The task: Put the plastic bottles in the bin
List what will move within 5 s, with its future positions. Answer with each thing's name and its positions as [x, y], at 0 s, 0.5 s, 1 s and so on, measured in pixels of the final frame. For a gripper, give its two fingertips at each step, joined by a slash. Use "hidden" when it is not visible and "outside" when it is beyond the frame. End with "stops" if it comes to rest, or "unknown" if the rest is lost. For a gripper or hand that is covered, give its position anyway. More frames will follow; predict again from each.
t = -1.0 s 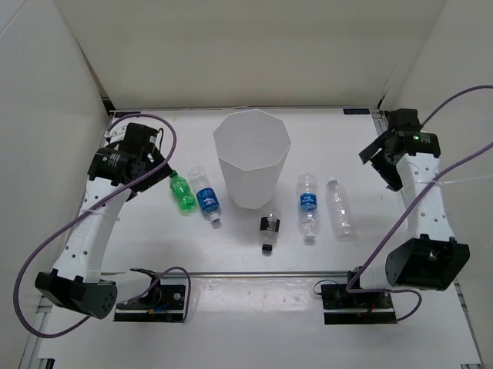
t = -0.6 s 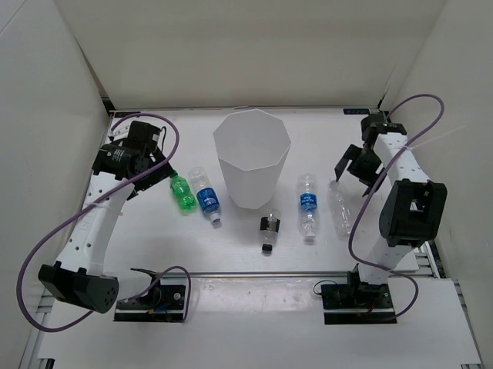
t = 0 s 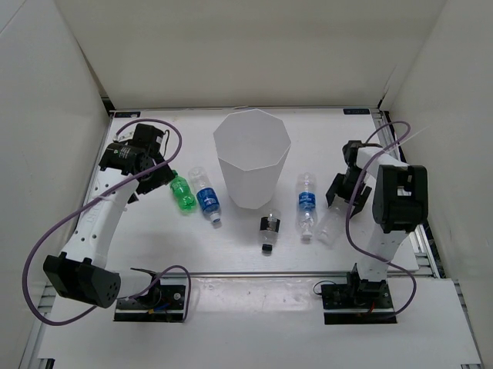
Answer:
clear unlabeled bottle: [334, 218] [341, 161] [262, 133] [241, 163] [245, 160] [250, 159] [250, 158] hidden [241, 172] stops
green bottle: [182, 191] [182, 191] [182, 191] [182, 191] [178, 191] [169, 152] [200, 108] [257, 154] [248, 167] stops
clear bottle with light blue label: [307, 207] [307, 207] [307, 207] [307, 207] [307, 207] [307, 207] [307, 207] [307, 207] [308, 207] [314, 180] [298, 129]
robot's left gripper: [137, 198]/[164, 183] [137, 199]/[164, 184] [143, 203]/[168, 187] [146, 200]/[169, 183] [162, 197]/[184, 184] [160, 185]/[176, 174] [202, 97]/[224, 86] [235, 127]/[266, 126] [149, 153]/[178, 141] [147, 189]/[170, 171] [165, 200]/[185, 182]
robot's right gripper: [331, 209]/[350, 218] [341, 146]/[356, 159] [262, 101]/[279, 107] [279, 104]/[311, 106] [283, 152]/[315, 152] [280, 154]/[312, 153] [301, 153]/[329, 164] [310, 169]/[335, 183] [297, 205]/[317, 213] [308, 188]/[320, 193] [283, 119]/[296, 122]

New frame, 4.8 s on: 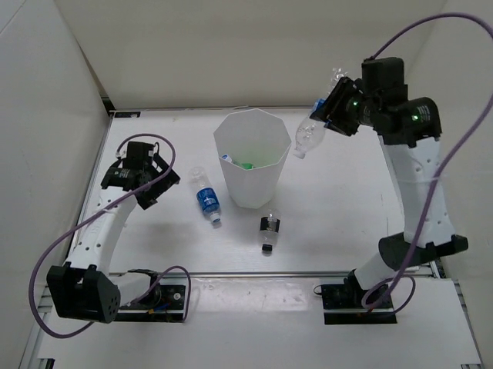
clear bottle with light blue label: [320, 114] [274, 146] [253, 164] [255, 165] [255, 164] [253, 162] [251, 160] [251, 160] [251, 160] [251, 159] [250, 150]
clear bottle with dark blue label: [206, 196] [206, 196] [206, 196] [197, 148] [226, 126] [270, 144] stops
small bottle with black label: [269, 231] [269, 231] [269, 231] [269, 231] [269, 231] [269, 231] [273, 228] [280, 226] [293, 163] [263, 150] hidden
robot's left gripper: [155, 200]/[176, 181] [170, 199]/[190, 181] [190, 198]/[210, 183] [190, 193]/[207, 182] [196, 95]/[215, 81] [228, 130]/[257, 119] [153, 187]/[177, 167] [152, 203]/[178, 184] [158, 211]/[182, 192] [169, 205]/[194, 188] [156, 215]/[180, 196]
robot's right gripper: [311, 118]/[323, 125] [251, 127]/[279, 127] [297, 120]/[331, 122] [305, 142]/[339, 142] [310, 161]/[340, 170] [297, 200]/[322, 209] [272, 219]/[292, 223] [270, 220]/[283, 222] [286, 180]/[301, 183] [262, 118]/[283, 121] [317, 125]/[345, 136]

